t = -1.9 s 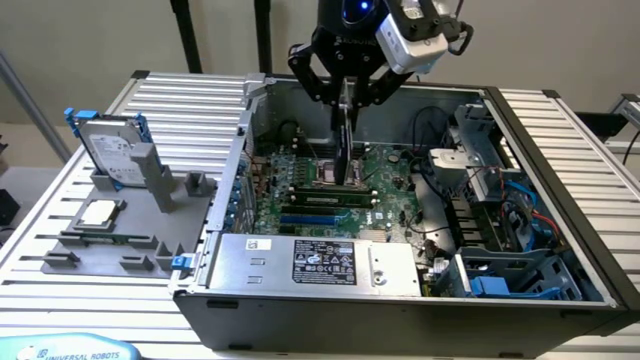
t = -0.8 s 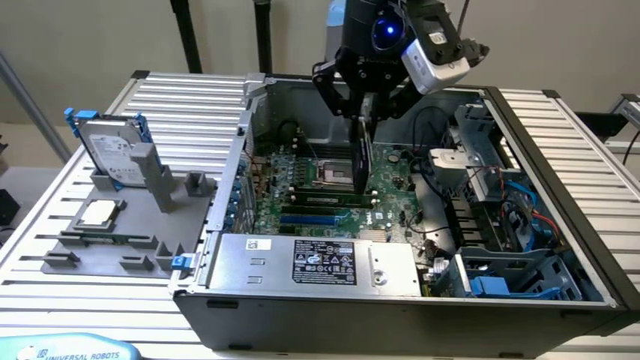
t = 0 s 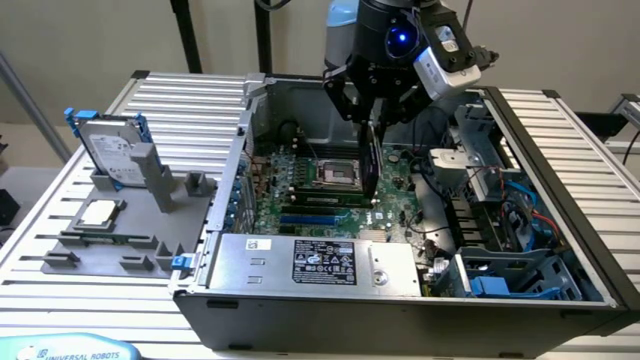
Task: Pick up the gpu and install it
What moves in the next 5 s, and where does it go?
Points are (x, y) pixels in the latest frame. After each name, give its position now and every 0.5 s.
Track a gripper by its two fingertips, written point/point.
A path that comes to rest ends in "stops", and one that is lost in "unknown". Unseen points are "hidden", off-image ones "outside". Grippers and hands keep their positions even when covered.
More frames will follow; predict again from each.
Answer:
gripper: (376, 144)/(363, 144) (376, 144)/(363, 144) (376, 144)/(363, 144) (376, 144)/(363, 144) (375, 145)/(362, 145) (374, 145)/(362, 147) (373, 146)/(362, 149) (372, 148)/(361, 151) (371, 149)/(361, 153) stops

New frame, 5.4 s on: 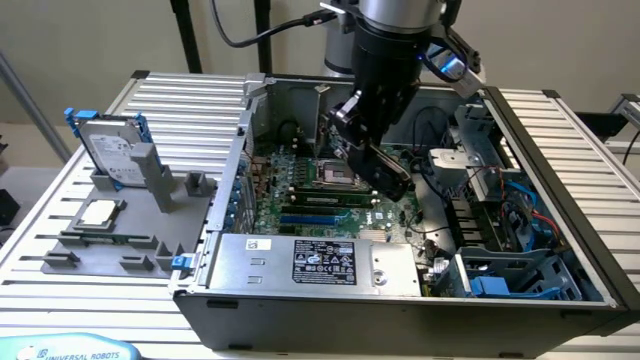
black graphics card: (362, 164) (360, 165) (359, 165) (357, 166) (356, 167) (355, 168) (354, 171) (352, 173) (351, 174) (343, 176) (336, 179)
gripper: (369, 154)/(360, 159) (368, 156)/(360, 162) (367, 158)/(360, 165) (366, 160)/(360, 167) (364, 162)/(360, 170) (363, 165)/(360, 173) (362, 167)/(360, 176) (361, 170)/(360, 179) (360, 171)/(360, 179) (353, 172)/(353, 180) (344, 174)/(344, 183)

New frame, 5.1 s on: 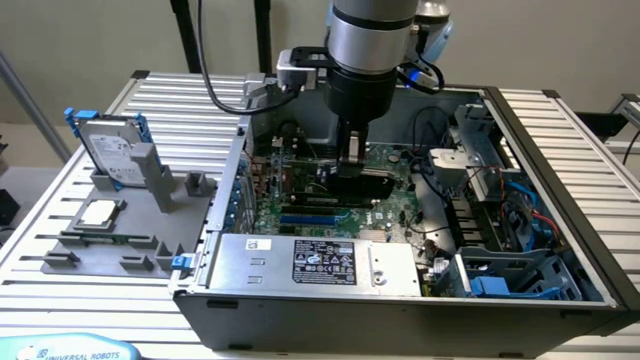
black graphics card: (334, 179) (324, 185) (316, 189) (308, 192) (306, 194) (304, 196) stops
gripper: (342, 175)/(342, 184) (334, 180)/(334, 189) (322, 185)/(322, 194) (318, 189)/(318, 198) (317, 191)/(316, 200) (315, 192)/(315, 201) stops

